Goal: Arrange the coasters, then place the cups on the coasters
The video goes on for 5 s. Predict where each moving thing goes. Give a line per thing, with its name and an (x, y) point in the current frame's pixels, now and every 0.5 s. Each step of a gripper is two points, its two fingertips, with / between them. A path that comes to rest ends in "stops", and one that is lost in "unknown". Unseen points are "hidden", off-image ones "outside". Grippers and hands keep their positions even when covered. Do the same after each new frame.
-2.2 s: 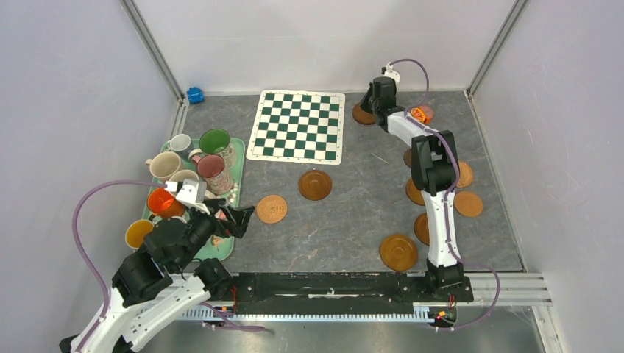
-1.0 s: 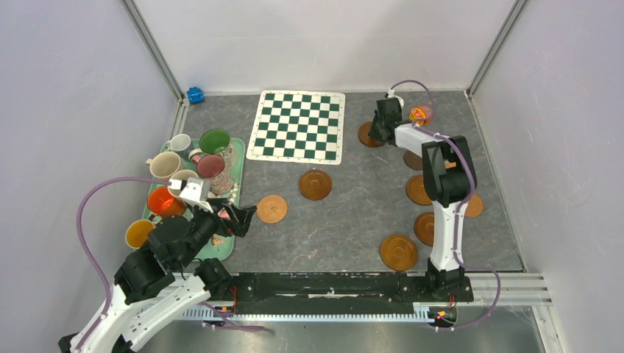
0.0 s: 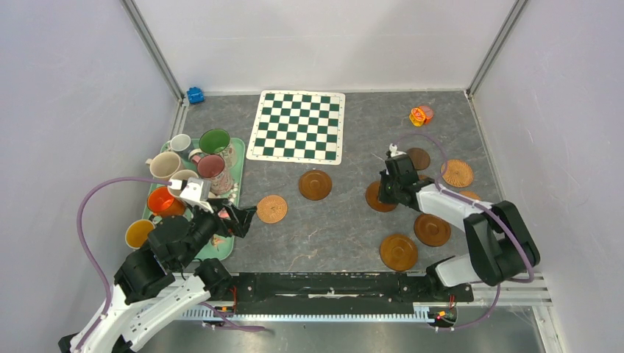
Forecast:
brown wooden coaster: (381, 196) (387, 206) (389, 210) stops
brown wooden coaster: (315, 184) (315, 184) (315, 184) (315, 184) (315, 184) (315, 184) (325, 184) (339, 184) (352, 184) (370, 180) (380, 178)
robot's right gripper: (379, 198)/(379, 198) (386, 209)/(386, 209) (389, 212)/(389, 212) (393, 216)/(393, 216) (384, 191)/(384, 191) (334, 183)/(334, 183) (315, 183)/(315, 183) (320, 183)/(320, 183) (352, 183)/(352, 183) (376, 175)/(376, 175) (386, 173)/(386, 173)

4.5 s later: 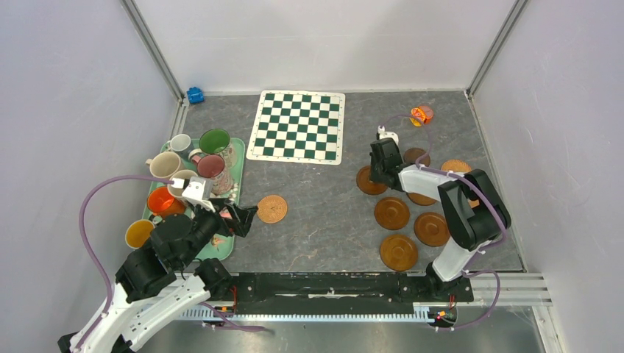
brown wooden coaster: (371, 179) (381, 178) stops
light woven coaster: (272, 209) (272, 209) (272, 209) (272, 209) (272, 209) (272, 209) (272, 209) (272, 209) (272, 209) (291, 208) (334, 200)
robot's right gripper: (377, 175)/(377, 175) (386, 173)/(386, 173) (389, 172)/(389, 172) (389, 172)/(389, 172) (387, 171)/(387, 171) (361, 160)/(361, 160) (301, 191)/(301, 191) (272, 202)/(272, 202) (271, 208)/(271, 208) (291, 209)/(291, 209) (335, 200)/(335, 200)

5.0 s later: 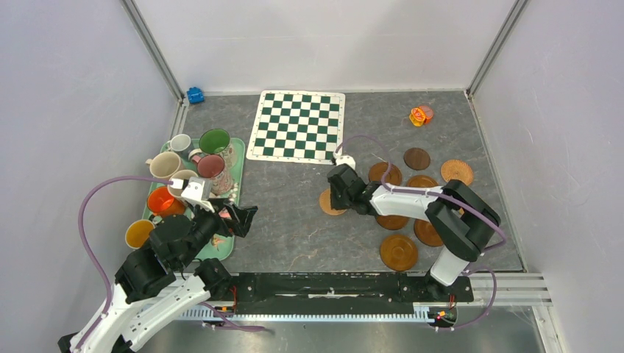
light woven coaster: (333, 201) (348, 175) (361, 154) (376, 146) (382, 147) stops
robot's left gripper: (230, 199)/(256, 206) (230, 199)/(256, 205) (229, 199)/(256, 205) (232, 199)/(258, 205) (232, 198)/(259, 205) (232, 199)/(259, 205) (239, 196)/(267, 203) (237, 181)/(268, 185) (206, 166)/(235, 159) (217, 143)/(231, 139) (224, 141)/(233, 139)
robot's right gripper: (334, 201)/(334, 201) (348, 174)/(349, 174) (360, 154)/(360, 154) (380, 146)/(380, 146) (384, 147)/(384, 147) (383, 147)/(383, 147) (371, 128)/(378, 129) (349, 159)/(374, 152) (350, 202)/(372, 191) (353, 213)/(374, 201) (354, 214)/(375, 203)

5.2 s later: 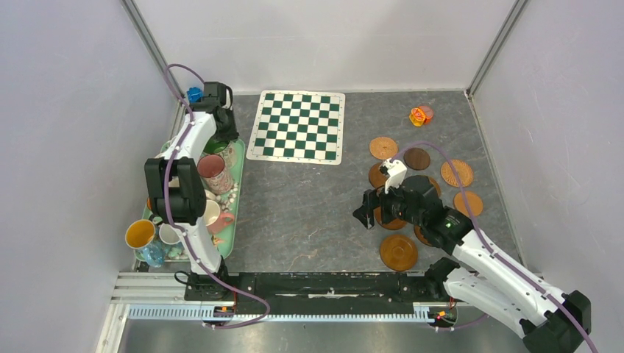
patterned mug with green interior: (218, 148) (218, 148) (220, 145) (239, 134) (289, 161) (310, 188) (330, 214) stops
robot's left gripper: (227, 141)/(234, 140) (230, 144)/(234, 144) (231, 139)/(232, 139) (250, 123)/(251, 123) (303, 166)/(304, 166) (322, 212)/(323, 213) (337, 222)/(338, 223) (339, 213)/(347, 227) (316, 162)/(340, 177) (274, 179)/(299, 195) (262, 186)/(287, 202)
robot's right gripper: (354, 213)/(375, 201) (356, 212)/(378, 200) (358, 211)/(380, 199) (363, 201)/(389, 191) (373, 195)/(402, 190) (387, 189)/(417, 188) (395, 185)/(427, 186) (398, 184)/(430, 185) (380, 186)/(404, 180) (352, 202)/(363, 196) (341, 204)/(351, 198)

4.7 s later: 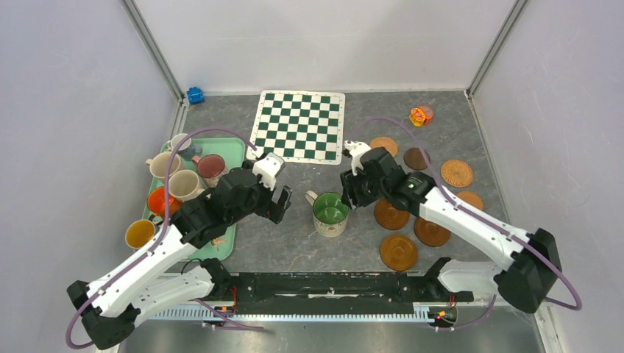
patterned mug with green interior: (330, 214) (333, 208) (336, 203) (352, 189) (422, 159) (452, 153) (464, 154) (466, 162) stops
robot's left gripper: (264, 185)/(289, 202) (261, 186)/(286, 202) (260, 185)/(285, 201) (256, 186)/(282, 201) (252, 185)/(279, 199) (249, 185)/(276, 199) (244, 184)/(272, 197) stops
robot's right gripper: (343, 200)/(354, 194) (343, 205)/(350, 202) (347, 200)/(349, 200) (363, 175)/(365, 175) (442, 153)/(443, 153) (474, 154)/(476, 155) (488, 158)/(489, 159) (486, 164)/(487, 165) stops

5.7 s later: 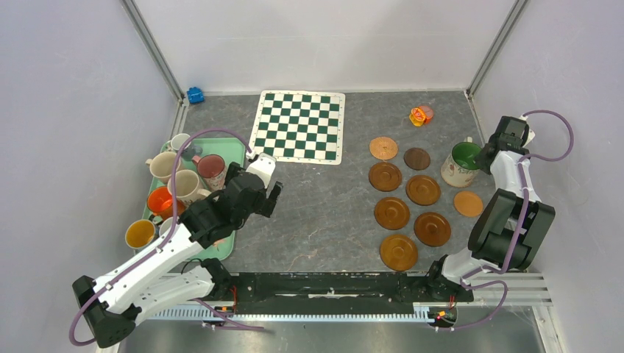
robot's left gripper: (241, 183)/(270, 195) (241, 182)/(269, 194) (241, 182)/(269, 194) (241, 182)/(269, 194) (240, 182)/(269, 194) (236, 181)/(266, 192) (234, 180)/(264, 191) (224, 175)/(255, 179) (207, 161)/(233, 160) (213, 168)/(232, 168) (222, 170)/(231, 171)
robot's right gripper: (482, 167)/(483, 167) (484, 167)/(485, 167) (485, 164)/(486, 165) (484, 165)/(485, 165) (484, 164)/(485, 165) (482, 156)/(488, 161) (475, 127)/(492, 137) (415, 144)/(432, 148) (379, 177)/(394, 175) (382, 171)/(398, 169) (383, 171)/(399, 169)

